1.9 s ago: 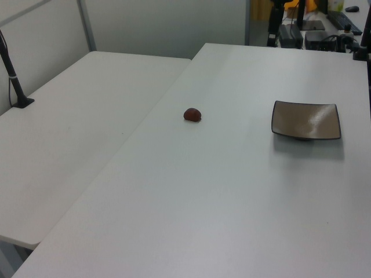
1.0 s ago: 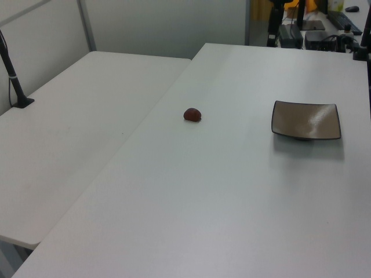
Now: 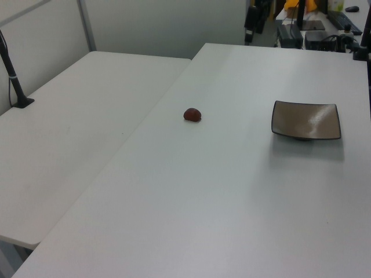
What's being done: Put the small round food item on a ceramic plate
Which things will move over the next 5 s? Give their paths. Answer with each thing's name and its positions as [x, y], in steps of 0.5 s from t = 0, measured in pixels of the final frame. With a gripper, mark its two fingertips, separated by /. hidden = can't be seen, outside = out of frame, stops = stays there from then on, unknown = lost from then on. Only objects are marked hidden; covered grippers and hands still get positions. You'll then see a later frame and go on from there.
small round dark red food item: [192, 115] [192, 115] [192, 115] [192, 115] [192, 115] [192, 115] [192, 115] [192, 115] [193, 115] [193, 114] [194, 103]
gripper: [259, 34]/[249, 42] [239, 39]/[227, 46] [221, 56]/[208, 63] [211, 74]/[198, 82] [205, 90]/[193, 99] [200, 98]/[189, 108] [200, 101]/[189, 112] [199, 107]/[189, 118] [197, 112]/[190, 120] [194, 116]/[191, 119] [192, 106]/[191, 108]

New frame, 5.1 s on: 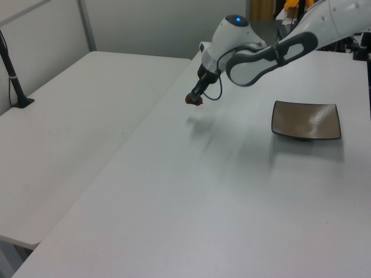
small round dark red food item: [194, 99] [221, 78] [261, 73] [295, 90] [307, 111] [303, 122] stops
gripper: [195, 101]/[193, 103] [221, 79]/[220, 81] [263, 74]/[262, 77] [297, 91]/[297, 94] [307, 113]/[308, 115] [303, 123]/[303, 125] [304, 122]/[304, 127] [302, 102]/[302, 115] [281, 64]/[279, 76] [280, 33]/[276, 43] [278, 36]/[275, 46]

